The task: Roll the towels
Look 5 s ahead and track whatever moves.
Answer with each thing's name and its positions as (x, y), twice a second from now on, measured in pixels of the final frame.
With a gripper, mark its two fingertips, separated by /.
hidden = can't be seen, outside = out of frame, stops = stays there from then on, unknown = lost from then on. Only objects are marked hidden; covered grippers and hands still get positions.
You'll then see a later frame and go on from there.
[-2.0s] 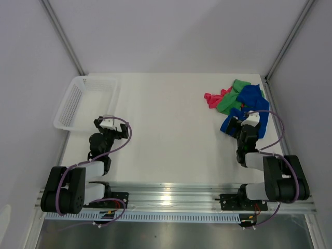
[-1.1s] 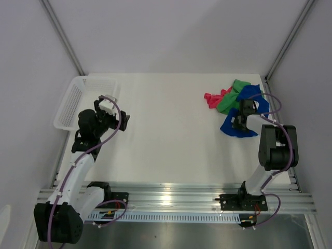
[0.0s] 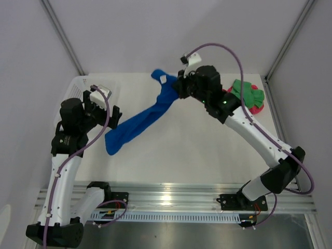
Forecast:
blue towel: (146, 115) (149, 132) (151, 140) stops
robot's left gripper: (103, 103)/(121, 113) (121, 113)/(133, 122) (149, 101)/(157, 107) (158, 117)/(164, 122) (162, 125)/(162, 125) (158, 123)/(158, 123) (157, 115)/(163, 118) (157, 120)/(163, 123) (158, 125)/(164, 127) (161, 126)/(165, 128) (162, 130)/(162, 130)
robot's right gripper: (173, 85)/(173, 85) (200, 123)/(205, 123) (176, 119)/(180, 118) (172, 123)/(178, 123) (171, 125)/(177, 123) (175, 126)/(175, 126) (177, 127)/(177, 127) (169, 130)/(179, 127) (176, 130)/(176, 130) (176, 132)/(176, 132) (172, 132)/(182, 128)

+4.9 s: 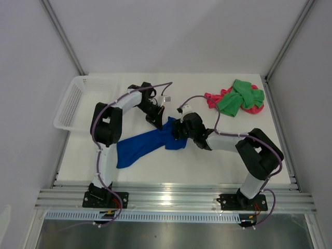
blue towel: (151, 141) (151, 141) (151, 141) (152, 140) (154, 138) (163, 126) (163, 108) (160, 66) (161, 78) (159, 100) (157, 114)
robot's left gripper: (162, 130)/(162, 130) (162, 129)/(162, 129) (162, 129)/(162, 129) (162, 129)/(162, 129) (155, 121)/(155, 121) (131, 98)/(131, 98) (120, 72)/(120, 72) (121, 39)/(121, 39) (125, 57)/(125, 57) (125, 131)/(125, 131) (121, 160)/(121, 160)
robot's right gripper: (172, 132)/(182, 129) (168, 127)/(176, 125) (167, 128)/(173, 127) (172, 129)/(172, 129) (189, 120)/(189, 120) (210, 91)/(210, 91) (205, 59)/(205, 59) (206, 20)/(206, 20) (206, 51)/(206, 51) (195, 127)/(195, 127) (190, 151)/(190, 151)

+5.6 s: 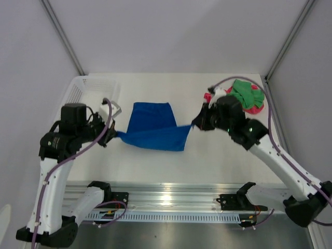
blue towel: (155, 129) (156, 69) (160, 55) (161, 57) (161, 54) (162, 49) (164, 51) (170, 87) (170, 103) (165, 107) (113, 118)
robot's left gripper: (117, 133)/(117, 133) (111, 41)/(111, 41) (110, 24)/(110, 24) (111, 22)/(111, 22) (116, 19)/(116, 19) (120, 8)/(120, 8) (127, 25)/(127, 25) (133, 61)/(133, 61) (131, 89)/(131, 89) (120, 79)/(120, 79) (93, 63)/(93, 63)
robot's right gripper: (194, 121)/(194, 121) (204, 15)/(204, 15) (208, 1)/(208, 1) (208, 4)/(208, 4) outside outside (212, 20)/(212, 20) (220, 68)/(220, 68) (222, 91)/(222, 91) (229, 75)/(229, 75) (262, 48)/(262, 48)

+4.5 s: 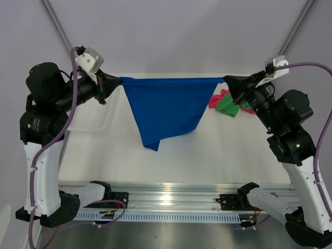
blue towel: (167, 106) (116, 117) (107, 118) (124, 117) (132, 116) (132, 116) (133, 115) (136, 109) (143, 104) (152, 100) (163, 87)
robot's left gripper: (120, 79)/(120, 79) (93, 62)/(93, 62) (114, 70)/(114, 70) (121, 71)/(121, 71) (123, 71)/(123, 71) (123, 71)/(123, 71) (124, 72)/(124, 72) (123, 72)/(123, 72) (104, 58)/(104, 58) (98, 61)/(98, 61) (118, 41)/(118, 41)
robot's right gripper: (229, 75)/(229, 75) (262, 48)/(262, 48) (202, 87)/(206, 86) (157, 124)/(170, 109) (144, 126)/(153, 113) (138, 127)/(148, 115) (141, 120)/(150, 113) (150, 110)/(150, 110) (180, 60)/(180, 60) (192, 59)/(192, 59) (198, 31)/(198, 31)

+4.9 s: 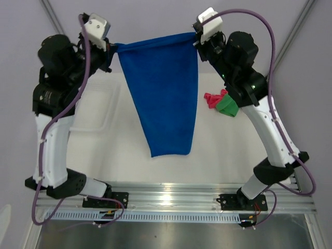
blue towel: (163, 91) (162, 52) (165, 51) (167, 73) (165, 107) (165, 121) (165, 127) (164, 133) (166, 131) (167, 128) (168, 126)
robot's left gripper: (116, 45)/(116, 45) (128, 18)/(128, 18) (132, 12)/(132, 12) (135, 48)/(135, 48) (129, 100)/(129, 100) (126, 139)/(126, 139) (122, 160)/(122, 160) (122, 157)/(122, 157) (134, 123)/(134, 123) (139, 111)/(139, 111) (141, 106)/(141, 106)
robot's right gripper: (197, 34)/(197, 34) (203, 12)/(203, 12) (205, 7)/(205, 7) (202, 56)/(202, 56) (194, 106)/(194, 106) (187, 150)/(187, 150) (183, 169)/(183, 169) (185, 165)/(185, 165) (190, 127)/(190, 127) (193, 115)/(193, 115) (194, 111)/(194, 111)

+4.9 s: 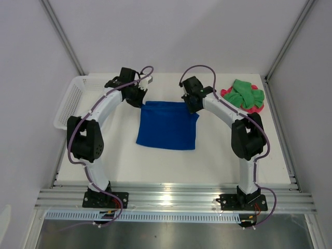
robot's left gripper: (141, 106)/(141, 106) (142, 106)/(142, 106) (138, 104)/(144, 107) (134, 96)/(142, 100) (134, 99)/(143, 103) (138, 103)/(146, 108) (140, 103)/(146, 108) (140, 106)/(144, 110) (143, 107)/(144, 110) (144, 113)/(144, 113) (145, 107)/(145, 107)
robot's right gripper: (194, 111)/(194, 111) (194, 112)/(194, 112) (197, 112)/(202, 111) (197, 109)/(200, 109) (193, 106)/(196, 106) (189, 102)/(192, 102) (188, 106)/(191, 106) (188, 106)/(189, 106) (188, 107)/(188, 107) (191, 108)/(191, 108) (191, 106)/(191, 106)

